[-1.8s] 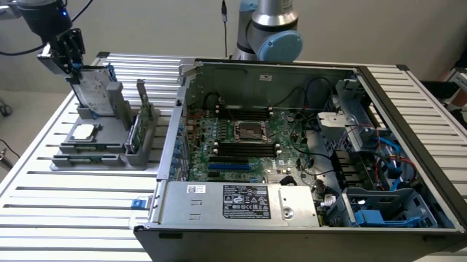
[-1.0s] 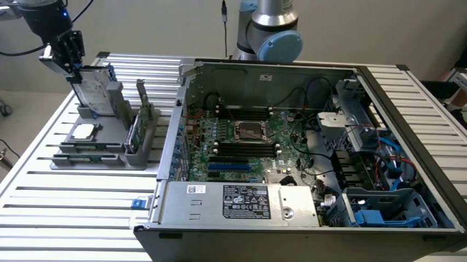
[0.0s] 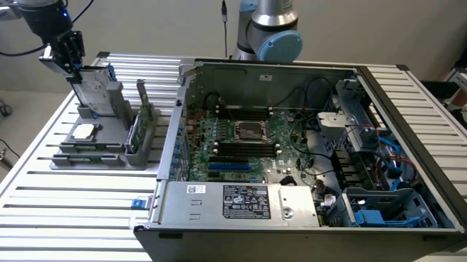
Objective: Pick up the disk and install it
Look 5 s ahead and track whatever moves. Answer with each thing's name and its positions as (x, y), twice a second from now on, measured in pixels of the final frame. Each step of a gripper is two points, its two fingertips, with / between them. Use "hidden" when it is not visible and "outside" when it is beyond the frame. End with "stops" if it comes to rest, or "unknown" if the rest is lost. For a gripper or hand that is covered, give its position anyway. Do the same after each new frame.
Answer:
hard disk in blue caddy: (97, 92) (95, 87) (92, 83) (91, 79) (86, 71) (85, 62) (85, 53) (90, 45) (95, 38) (101, 30) (109, 26)
gripper: (83, 78)/(80, 84) (83, 77)/(79, 83) (81, 73)/(77, 79) (78, 66)/(73, 71) (73, 57)/(69, 63) (69, 48)/(65, 54) (67, 39)/(62, 44) (72, 29)/(67, 34) (77, 20)/(72, 25) (83, 10)/(78, 15) outside/(84, 5)

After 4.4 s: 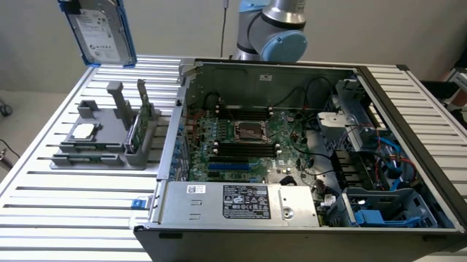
hard disk in blue caddy: (99, 31) (108, 27) (116, 23) (124, 20) (131, 21) (139, 23) (147, 26) (157, 28) (167, 30) (177, 33) (188, 35)
gripper: (82, 12)/(77, 17) (87, 2)/(83, 7) outside/(91, 1) outside/(98, 1) outside/(106, 2) outside/(114, 4) (127, 1)/(123, 7) (137, 4)/(133, 10) (147, 7)/(144, 13) (158, 10)/(155, 16) (170, 13)/(167, 19)

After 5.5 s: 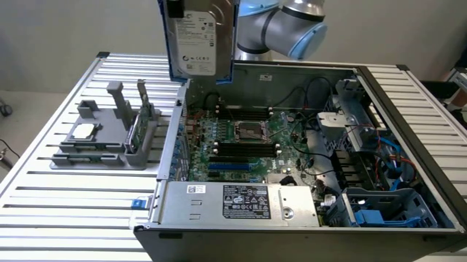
hard disk in blue caddy: (199, 37) (213, 40) (226, 43) (240, 46) (254, 49) (269, 52) (285, 56) (302, 60) (318, 65) (334, 70) (350, 75)
gripper: (182, 16)/(180, 23) (194, 20)/(193, 27) (207, 23)/(206, 30) (221, 27)/(221, 34) (235, 30)/(236, 38) (250, 34)/(252, 43) (266, 38)/(268, 47) (282, 42)/(285, 52) (298, 47)/(302, 56) (315, 51)/(320, 61) (331, 56)/(337, 67)

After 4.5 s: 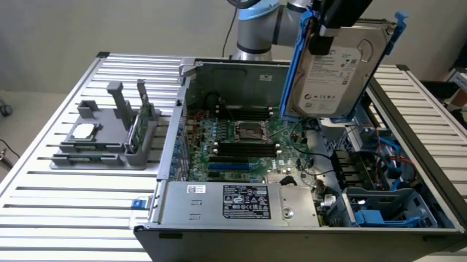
hard disk in blue caddy: (334, 70) (350, 75) (366, 80) (379, 87) (390, 94) (403, 103) (415, 112) (427, 122) (436, 135) (435, 143) (431, 149)
gripper: (315, 51)/(320, 61) (331, 56)/(337, 67) (347, 62)/(354, 73) (360, 69)/(368, 81) (374, 76)/(383, 89) (388, 84)/(399, 98) (404, 93)/(416, 108) (420, 101)/(433, 117) (430, 114)/(445, 132) (429, 124)/(444, 142) (426, 130)/(440, 148)

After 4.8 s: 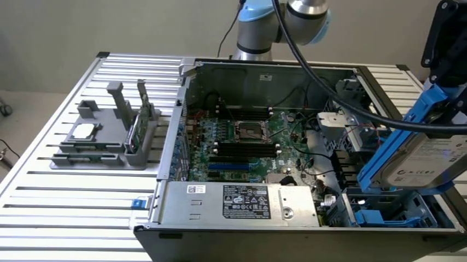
hard disk in blue caddy: (433, 147) (428, 152) (423, 158) (419, 162) (414, 166) (408, 170) (406, 172) (405, 173) (404, 174) stops
gripper: (428, 127)/(442, 145) (424, 133)/(437, 151) (420, 138)/(433, 155) (416, 142)/(428, 159) (413, 146)/(424, 163) (408, 151)/(419, 167) (405, 153)/(416, 170) (404, 155)/(415, 171) (403, 156)/(413, 172) stops

